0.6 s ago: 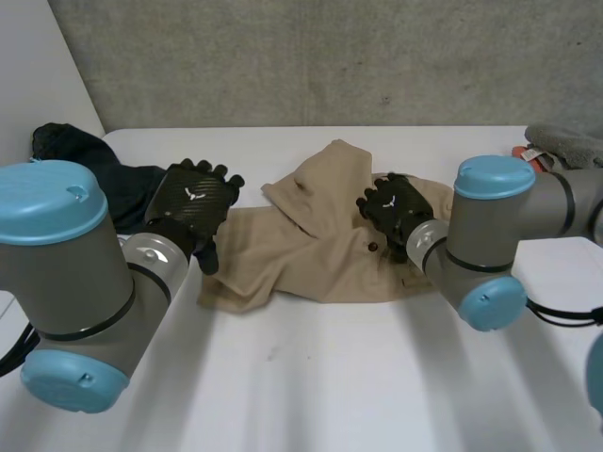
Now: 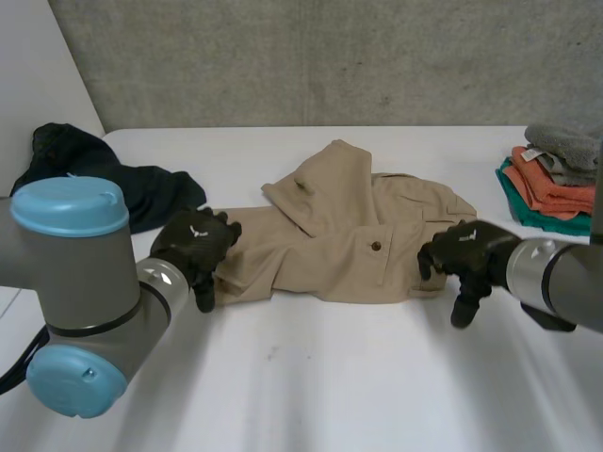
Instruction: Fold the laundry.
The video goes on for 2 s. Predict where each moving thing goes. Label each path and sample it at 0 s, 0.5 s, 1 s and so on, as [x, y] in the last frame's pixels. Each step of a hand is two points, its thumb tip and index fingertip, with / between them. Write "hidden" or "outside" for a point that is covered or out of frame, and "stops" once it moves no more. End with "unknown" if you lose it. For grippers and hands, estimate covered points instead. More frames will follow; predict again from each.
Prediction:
tan shorts: [339, 234] [324, 185] [308, 137] [301, 176] [297, 237]
left black robot hand: [205, 307]/[236, 229] [186, 196]/[206, 145] [166, 84]/[177, 62] [163, 107]/[177, 70] [165, 164]/[183, 101]
right black robot hand: [459, 323]/[426, 276] [466, 234]/[439, 195] [473, 144]/[452, 113] [462, 162]/[437, 121] [446, 208]/[415, 151]

